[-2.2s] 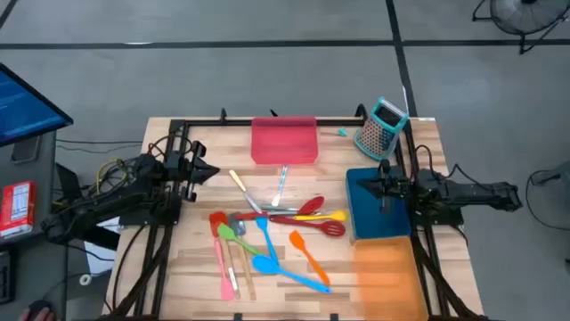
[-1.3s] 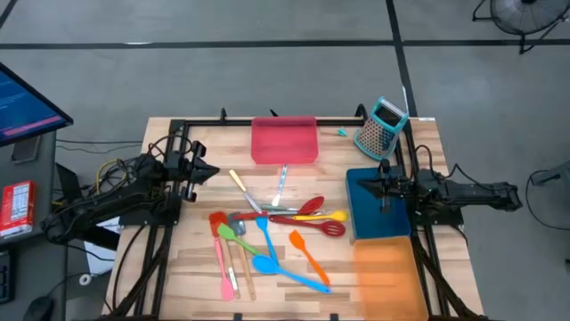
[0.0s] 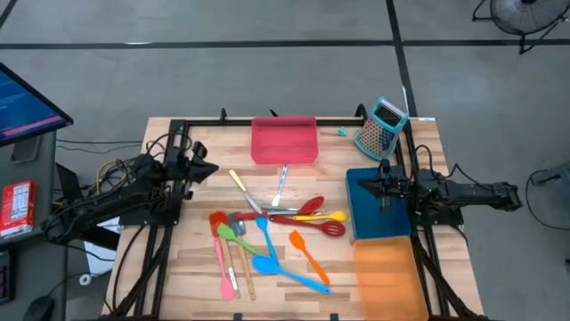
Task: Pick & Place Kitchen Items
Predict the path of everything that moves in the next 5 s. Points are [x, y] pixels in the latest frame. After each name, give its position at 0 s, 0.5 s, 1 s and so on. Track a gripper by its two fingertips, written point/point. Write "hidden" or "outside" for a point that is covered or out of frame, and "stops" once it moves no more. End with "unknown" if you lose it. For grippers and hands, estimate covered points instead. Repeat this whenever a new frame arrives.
robot's left gripper: [219, 167]/[219, 167] [217, 156]/[217, 156] [215, 143]/[215, 143] [238, 137]/[238, 137] [239, 163]/[241, 166] [244, 187]/[242, 198] [244, 182]/[241, 192] [250, 185]/[245, 194] [251, 188]/[246, 196] [248, 191]/[246, 193] [247, 188]/[247, 188]

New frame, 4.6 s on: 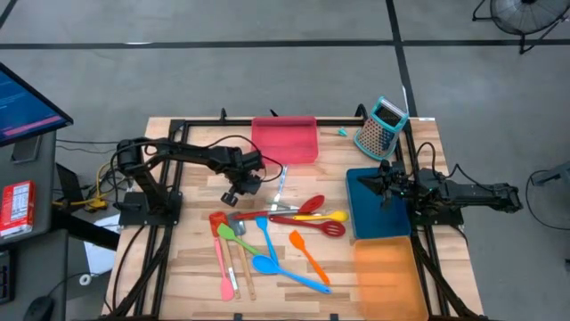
cream-handled knife: [244, 187] [244, 184] [248, 186] [253, 189] [255, 190] [255, 190] [254, 190] [254, 190] [253, 190] [255, 178] [260, 162]
robot's left gripper: [247, 192]/[247, 192] [248, 185]/[248, 185] [253, 156]/[253, 156] [253, 141]/[253, 141] [249, 170]/[251, 175] [246, 177]/[250, 188] [252, 183]/[255, 193] [251, 188]/[253, 196] [253, 191]/[253, 192] [256, 181]/[257, 182] [261, 162]/[261, 162]
robot's right gripper: [357, 178]/[357, 178] [357, 178]/[357, 178] [360, 169]/[360, 168] [367, 159]/[368, 154] [355, 165]/[358, 159] [353, 166]/[357, 160] [353, 166]/[356, 160] [353, 166]/[356, 160] [353, 166]/[356, 160] [353, 165]/[356, 159] [353, 158]/[356, 150]

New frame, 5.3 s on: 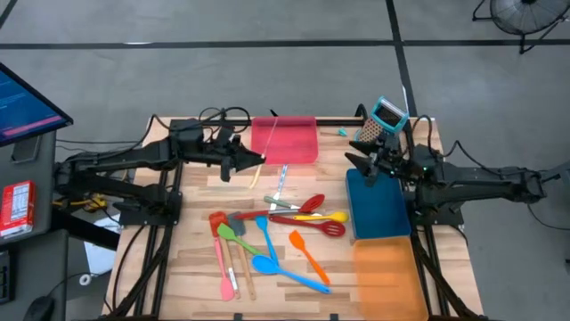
cream-handled knife: [263, 156] [259, 152] [253, 152] [251, 157] [254, 160] [260, 163] [261, 164] [267, 159] [295, 139] [350, 116] [372, 128]
robot's left gripper: [265, 160]/[265, 161] [258, 157]/[257, 157] [252, 162]/[252, 162] [251, 166]/[250, 167] [253, 170]/[252, 171] [258, 171]/[257, 171] [262, 171]/[261, 172] [264, 169]/[261, 171] [264, 161]/[257, 166] [264, 136]/[261, 139] [264, 125]/[261, 127]
robot's right gripper: [344, 153]/[348, 142] [320, 147]/[322, 135] [292, 143]/[288, 127] [269, 144]/[262, 129] [265, 140]/[254, 127] [269, 145]/[259, 136] [268, 145]/[267, 145] [270, 141]/[270, 141] [304, 111]/[304, 111] [356, 99]/[356, 99] [378, 109]/[378, 109]

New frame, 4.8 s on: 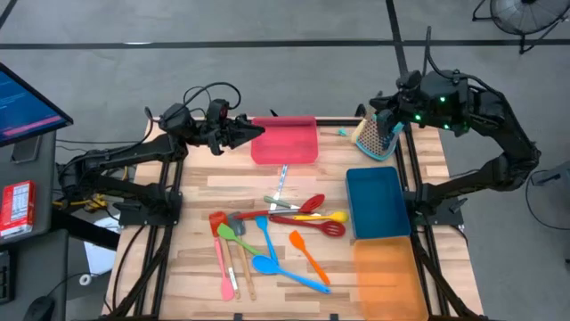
cream-handled knife: [365, 120] [379, 145] [383, 196] [389, 246] [394, 271] [395, 275] [395, 278] [393, 279] [391, 280] stops
robot's right gripper: [372, 103]/[372, 103] [381, 128]/[381, 128] [377, 183]/[377, 183] [385, 232]/[385, 232] [387, 250]/[387, 250] [385, 254]/[385, 254] [382, 260]/[382, 260] [381, 258]/[381, 258] [377, 265]/[377, 265] [376, 265]/[377, 264] [373, 271]/[377, 264]

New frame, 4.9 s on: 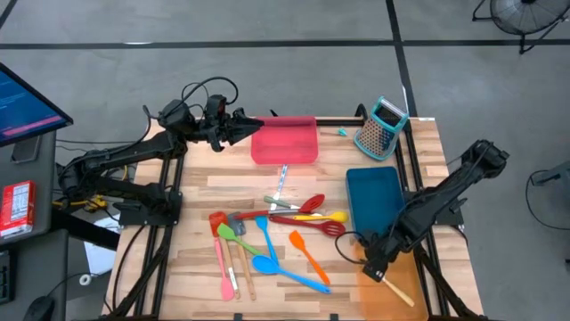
robot's left gripper: [264, 123]/[259, 127] [262, 132]/[256, 136] [259, 150]/[252, 152] [257, 173]/[255, 172] [250, 197]/[250, 197] [248, 184]/[248, 184] [251, 192]/[251, 201] [253, 196]/[254, 210] [260, 202]/[260, 216] stops
robot's right gripper: [373, 270]/[377, 264] [378, 270]/[382, 262] [378, 246]/[377, 243] [384, 206]/[376, 201] [373, 201]/[367, 195] [368, 196]/[364, 189] stops

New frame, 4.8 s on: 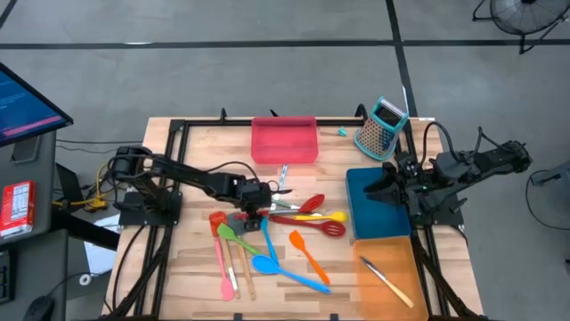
red slotted spoon with metal shaft: [284, 210] [284, 204] [284, 198] [284, 193] [281, 204] [279, 210] [279, 210] [279, 210] [279, 210] [278, 209] [276, 199]
green-handled knife: [281, 202] [285, 204] [289, 205] [292, 207] [288, 205] [286, 204] [286, 204] [286, 204] [286, 204] [288, 202] [290, 199]
robot's left gripper: [263, 205]/[264, 218] [262, 207]/[263, 215] [262, 213]/[262, 214] [264, 197]/[265, 198] [266, 187]/[266, 188] [266, 201]/[266, 204] [265, 202]/[266, 214] [266, 205]/[267, 218] [266, 209]/[266, 221] [263, 211]/[263, 214] [264, 203]/[265, 205]

